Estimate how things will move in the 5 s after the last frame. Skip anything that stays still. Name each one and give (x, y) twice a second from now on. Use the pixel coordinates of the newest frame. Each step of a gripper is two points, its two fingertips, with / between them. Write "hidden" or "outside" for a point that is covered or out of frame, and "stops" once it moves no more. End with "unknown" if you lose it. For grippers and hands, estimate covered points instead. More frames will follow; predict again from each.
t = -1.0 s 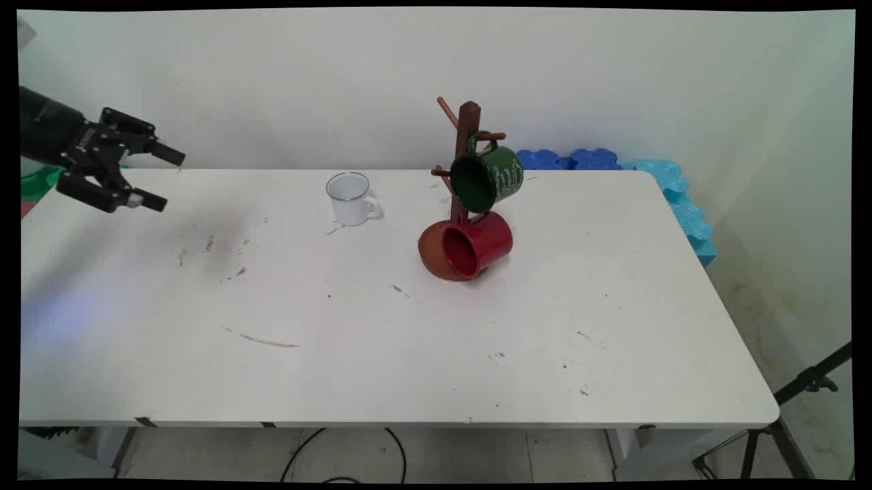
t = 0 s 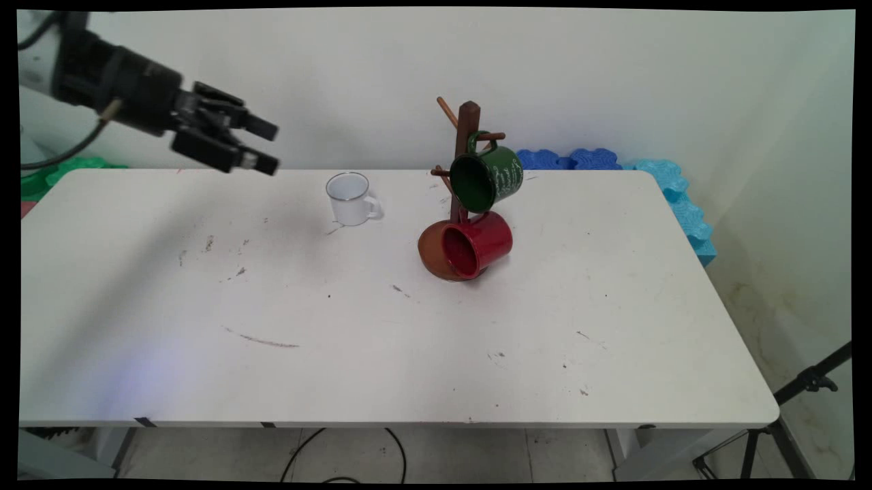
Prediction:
green mug with white lettering: (486, 177) (486, 177) (486, 177) (486, 177) (486, 177) (486, 177) (486, 177) (491, 176) (500, 175) (500, 174) (505, 168)
robot gripper: (275, 133)/(275, 167) (345, 138)/(360, 165) (410, 144)/(432, 162) (447, 151)/(474, 164) (473, 159)/(503, 169) (486, 167)/(518, 176) (494, 169)/(530, 179) (502, 171)/(530, 179) (507, 172)/(516, 176) (509, 171)/(518, 175) (514, 164)/(524, 168)

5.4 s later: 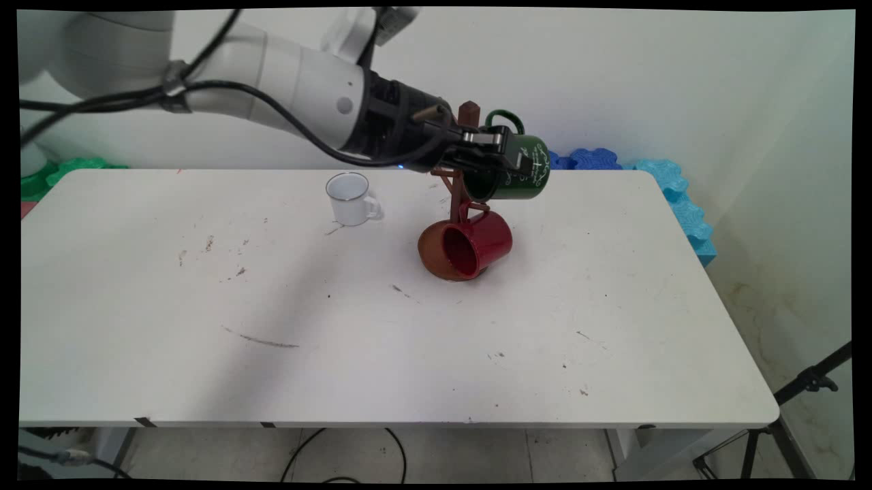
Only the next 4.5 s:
green mug with white lettering: (508, 163) (458, 172) (407, 180) (360, 189) (341, 203) (339, 217) (343, 226) (345, 232) (346, 238) (347, 244)
robot gripper: (518, 159)/(529, 163) (463, 173)/(469, 178) (409, 187)/(410, 193) (357, 202)/(354, 207) (334, 217)/(330, 223) (332, 231)/(328, 236) (336, 240)/(332, 245) (338, 244)/(334, 250) (343, 245)/(339, 257) (350, 241)/(346, 272)

